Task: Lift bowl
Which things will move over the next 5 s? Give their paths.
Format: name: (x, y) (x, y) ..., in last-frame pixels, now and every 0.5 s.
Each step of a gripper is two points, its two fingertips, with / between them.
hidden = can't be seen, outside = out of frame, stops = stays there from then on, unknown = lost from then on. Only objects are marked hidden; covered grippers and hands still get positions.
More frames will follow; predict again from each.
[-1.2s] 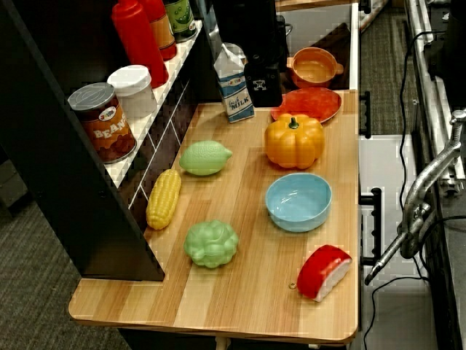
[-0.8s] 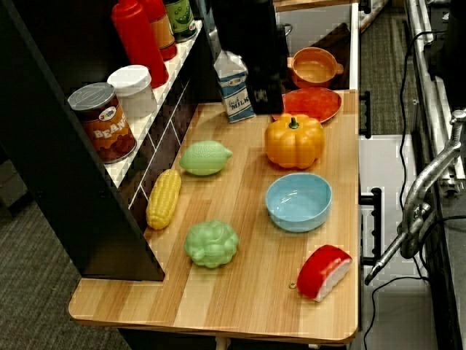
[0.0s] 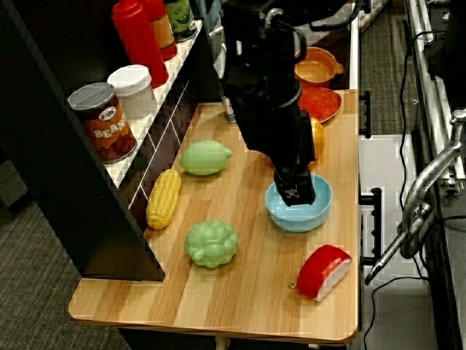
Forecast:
light blue bowl: (299, 202) (299, 202) (299, 202) (299, 202) (301, 200) (309, 195) (316, 190) (313, 175) (304, 153) (290, 130) (285, 115)
black robot gripper: (301, 203)/(293, 176) (303, 206)/(296, 181) (309, 215)/(302, 192) (318, 225)/(310, 205) (325, 232)/(316, 215) (330, 235)/(319, 219) (336, 239)/(321, 223) (332, 230)/(316, 213) (323, 213)/(306, 195) (306, 190)/(289, 171) (296, 176)/(280, 157)

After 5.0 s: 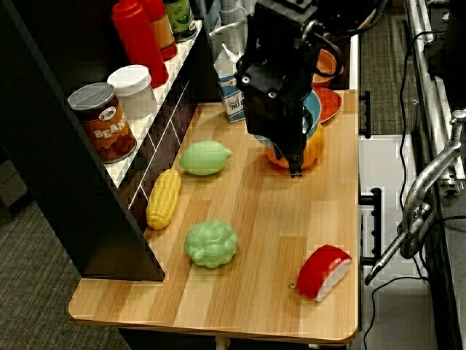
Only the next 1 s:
light blue bowl: (285, 115) (279, 103) (275, 96)
black robot gripper: (296, 176)/(280, 157) (289, 163)/(274, 146) (285, 156)/(269, 139)

